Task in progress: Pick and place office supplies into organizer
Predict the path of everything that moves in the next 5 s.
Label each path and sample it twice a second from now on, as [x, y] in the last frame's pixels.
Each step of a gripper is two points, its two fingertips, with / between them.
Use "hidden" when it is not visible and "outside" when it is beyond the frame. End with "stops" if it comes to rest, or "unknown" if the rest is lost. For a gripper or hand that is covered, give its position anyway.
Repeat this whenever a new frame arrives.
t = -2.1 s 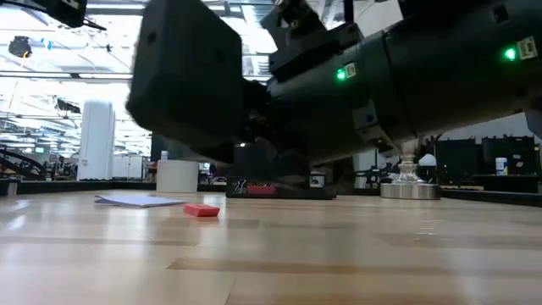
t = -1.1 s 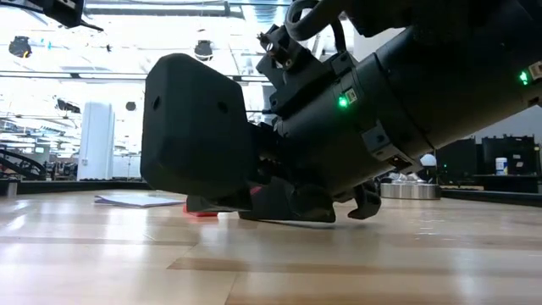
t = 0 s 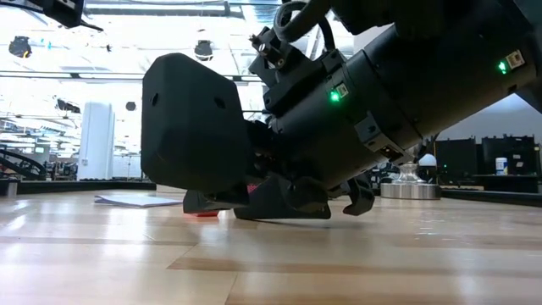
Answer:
robot's right gripper: [199, 227]/[244, 230] [193, 223]/[239, 227] [201, 233]/[242, 229] [202, 222]/[242, 224] [203, 219]/[238, 216] [204, 215]/[236, 210] [200, 217]/[232, 213] [187, 217]/[219, 213] stops

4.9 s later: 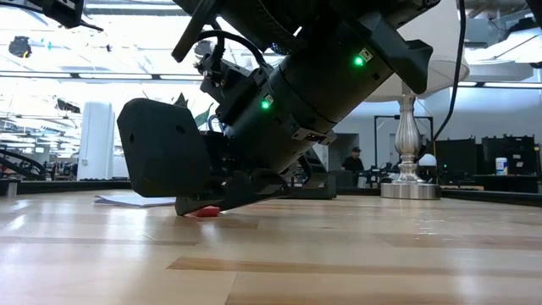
red eraser: [202, 210] [202, 210] [207, 209] [206, 209] [206, 209] [205, 209] [204, 208] [204, 203] [207, 193] [211, 179] [224, 159]
robot's right gripper: [189, 215]/[219, 212] [191, 216]/[219, 212] [197, 217]/[213, 215] [198, 216]/[211, 215] [198, 216]/[211, 215] [196, 213]/[209, 212] [191, 207]/[204, 205] [192, 202]/[204, 200] [193, 196]/[206, 194] [194, 179]/[205, 177] [215, 164]/[223, 160]

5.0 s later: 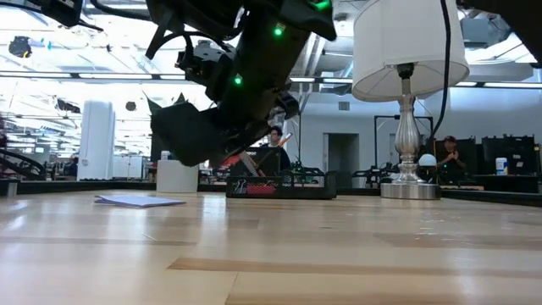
red eraser: [224, 159] [239, 143] [248, 155] [253, 162] [254, 164] [256, 169] [258, 177] [261, 185] stops
robot's left gripper: outside outside outside outside outside outside outside outside outside outside [117, 47]/[107, 35]
robot's right gripper: [215, 164]/[223, 160] [231, 148]/[237, 143] [243, 154]/[248, 150] [249, 166]/[252, 163] [248, 167]/[251, 164] [249, 168]/[253, 164] [249, 169]/[254, 163] [246, 166]/[250, 160] [209, 112]/[216, 108] [236, 58]/[247, 54] outside

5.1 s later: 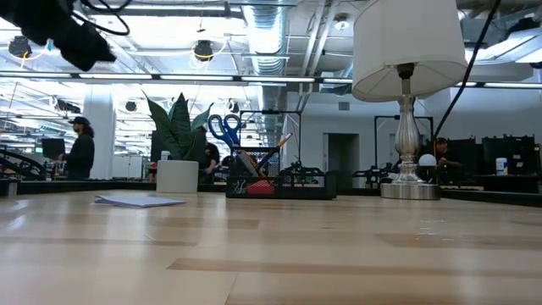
white paper notepad: [140, 201] [140, 201] [140, 201] [140, 201] [140, 201] [140, 201] [144, 201] [150, 201] [154, 201] [162, 201] [178, 202]
robot's left gripper: [116, 58]/[104, 47] [104, 112]/[93, 106] [96, 158]/[95, 156] [120, 188]/[125, 187] [112, 187]/[118, 185] [100, 192]/[105, 192] [100, 208]/[106, 211] [112, 207]/[120, 206] [118, 205]/[128, 203] [123, 204]/[124, 204] [139, 195]/[139, 195]

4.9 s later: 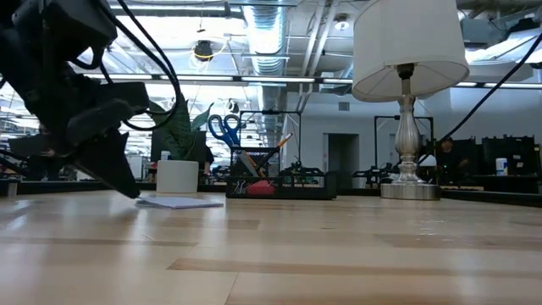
robot's left gripper: [137, 196]/[137, 196] [149, 187]/[149, 187] [154, 185]/[159, 182] [170, 177]/[188, 161] [180, 168]/[198, 149] [183, 168]/[203, 150] [184, 170]/[204, 153] [183, 174]/[207, 158] [194, 162]/[199, 153] [171, 173]/[145, 185] [190, 151]/[175, 156]

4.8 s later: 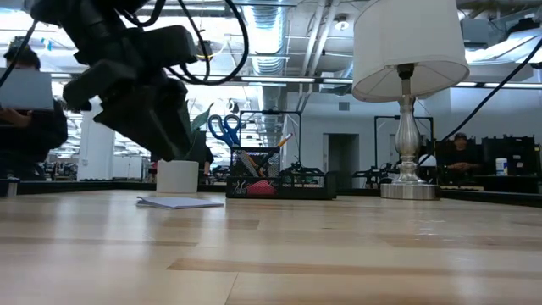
robot's left gripper: [191, 150]/[174, 159] [190, 151]/[179, 155] [191, 150]/[180, 156] [191, 150]/[180, 155] [203, 143]/[182, 142] [203, 141]/[202, 139] [205, 146]/[207, 143] [204, 148]/[198, 148] [189, 157]/[182, 161] [190, 157]/[184, 160] [210, 144]/[219, 132]

